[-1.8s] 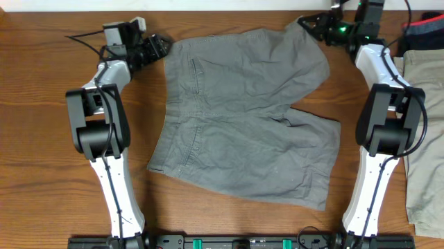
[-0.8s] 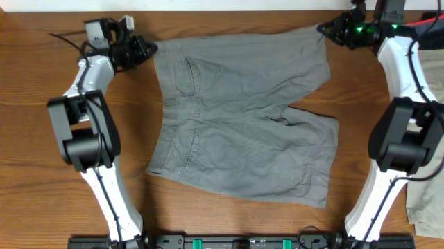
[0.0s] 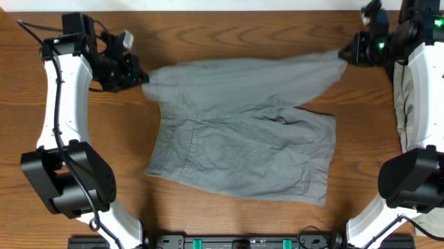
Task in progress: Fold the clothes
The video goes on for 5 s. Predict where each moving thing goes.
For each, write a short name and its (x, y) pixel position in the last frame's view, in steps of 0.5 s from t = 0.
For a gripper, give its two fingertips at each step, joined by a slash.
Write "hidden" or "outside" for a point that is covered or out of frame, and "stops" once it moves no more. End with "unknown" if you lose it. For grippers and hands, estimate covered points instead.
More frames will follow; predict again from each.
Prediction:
grey shorts: (243, 127) (243, 136) (240, 144) (235, 149) (228, 154) (225, 159) (227, 160) (228, 160) (224, 159) (256, 134) (262, 131)
robot's left gripper: (146, 79)/(147, 79) (142, 115)/(143, 114) (143, 153)/(144, 152) (134, 153)/(134, 152) (124, 143)/(125, 143) (121, 169)/(124, 168) (115, 185)/(130, 175) (109, 150)/(127, 139) (119, 145)/(135, 134) (122, 132)/(138, 122) (149, 134)/(168, 126)
robot's right gripper: (341, 56)/(341, 56) (340, 93)/(340, 93) (328, 129)/(328, 129) (320, 152)/(320, 152) (316, 138)/(316, 138) (309, 158)/(309, 158) (311, 175)/(323, 177) (307, 130)/(326, 135) (296, 139)/(297, 139) (321, 100)/(321, 100) (325, 102)/(337, 109)

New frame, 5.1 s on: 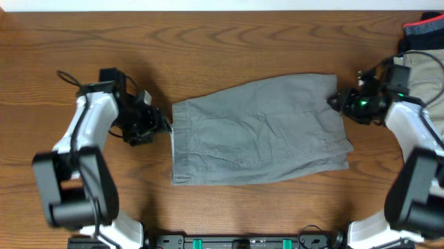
grey shorts: (262, 131) (262, 131) (257, 126) (242, 119) (233, 118) (231, 118) (230, 118) (230, 118) (229, 121) (231, 125) (238, 129)
robot's left gripper: (153, 139)/(171, 131) (178, 149)/(192, 141) (182, 138)/(183, 137) (162, 109)/(163, 109) (159, 103)/(160, 103) (122, 110)/(150, 104) (123, 135)/(148, 123) (149, 127)/(159, 119) (157, 129)/(158, 128) (130, 113)/(131, 113) (164, 115)/(166, 115)
robot's right gripper: (329, 100)/(342, 108) (332, 99)/(346, 106) (309, 107)/(318, 109) (292, 126)/(296, 128) (287, 126)/(290, 127) (284, 127)/(287, 129) (284, 128)/(287, 129) (284, 128)/(287, 129) (285, 128)/(287, 129) (281, 139)/(282, 140) (280, 140)/(282, 141)

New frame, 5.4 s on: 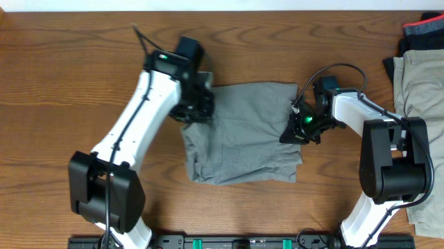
grey shorts: (243, 133) (249, 134) (215, 130) (207, 130) (207, 131) (209, 133) stops
robot's left gripper: (208, 121)/(209, 121) (208, 128)/(209, 128) (148, 106)/(149, 106) (117, 93)/(118, 93) (193, 102)/(194, 103) (218, 125)/(221, 127) (218, 133)/(228, 139) (203, 98)/(218, 104) (173, 82)/(184, 82) (189, 102)/(196, 102) (209, 111)/(215, 112)
robot's right gripper: (281, 142)/(282, 142) (299, 133)/(299, 133) (312, 118)/(312, 118) (312, 117)/(312, 117) (312, 118)/(312, 118) (312, 118)/(312, 118) (312, 118)/(312, 118) (308, 120)/(309, 120) (234, 116)/(234, 116) (232, 157)/(232, 157) (241, 167)/(241, 167)

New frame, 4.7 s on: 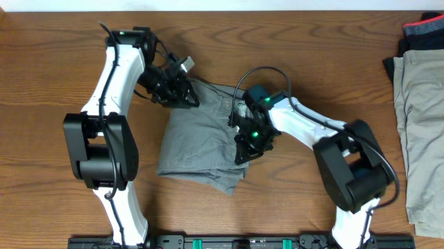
grey shorts: (211, 134) (211, 134) (211, 134) (211, 134) (211, 134) (218, 133) (227, 133) (230, 133) (230, 133) (230, 133) (234, 141)
robot's left gripper: (192, 107)/(199, 106) (217, 110)/(223, 112) (220, 90)/(229, 92) (159, 75)/(175, 69) (169, 123)/(174, 121) (179, 158)/(185, 155) (173, 154)/(186, 146) (172, 142)/(186, 135) (183, 143)/(183, 143) (196, 155)/(204, 154) (190, 152)/(199, 151)
robot's right gripper: (237, 163)/(237, 163) (243, 168)/(243, 168) (249, 170)/(249, 170) (248, 144)/(248, 144) (240, 99)/(240, 99) (242, 128)/(242, 128) (260, 129)/(260, 129) (266, 128)/(266, 128) (265, 78)/(265, 78) (261, 98)/(261, 98) (271, 127)/(271, 127)

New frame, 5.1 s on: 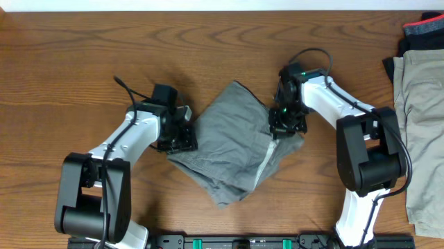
grey shorts: (234, 144) (219, 144) (219, 144) (229, 139) (244, 131) (244, 131) (248, 129) (244, 125) (158, 80) (140, 75) (142, 76)
robot's left gripper: (188, 148)/(197, 147) (182, 112)/(192, 110) (154, 108)/(167, 104) (145, 129)/(168, 121) (171, 145)/(191, 130) (200, 153)/(213, 135) (210, 138)/(216, 132) (212, 117)/(212, 117) (122, 62)/(122, 62) (108, 109)/(109, 108) (128, 100)/(128, 100)
robot's right gripper: (275, 140)/(275, 140) (261, 141)/(261, 141) (241, 113)/(241, 113) (257, 115)/(257, 115) (272, 118)/(272, 118) (271, 119)/(271, 119) (270, 120)/(270, 120) (279, 115)/(279, 115) (296, 66)/(296, 66) stops

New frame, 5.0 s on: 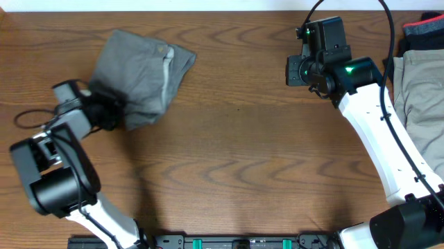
grey shorts: (139, 77) (161, 72) (164, 77) (164, 78) (164, 78) (160, 79) (155, 80) (151, 80) (151, 81) (149, 79) (144, 75)
robot's left gripper: (125, 102)/(125, 102) (147, 107)/(150, 96) (146, 127)/(155, 116) (129, 86)/(134, 86) (146, 93)/(149, 93) (113, 89)/(116, 88) (112, 98)/(113, 97) (124, 102)/(137, 99) (138, 84)/(140, 84) (137, 81)/(137, 81) (122, 81)/(123, 81)
robot's right gripper: (294, 67)/(294, 67) (294, 67)/(294, 67) (294, 65)/(294, 65) (294, 61)/(294, 61) (289, 70)/(289, 70) (283, 73)/(283, 73) (280, 74)/(280, 74) stops

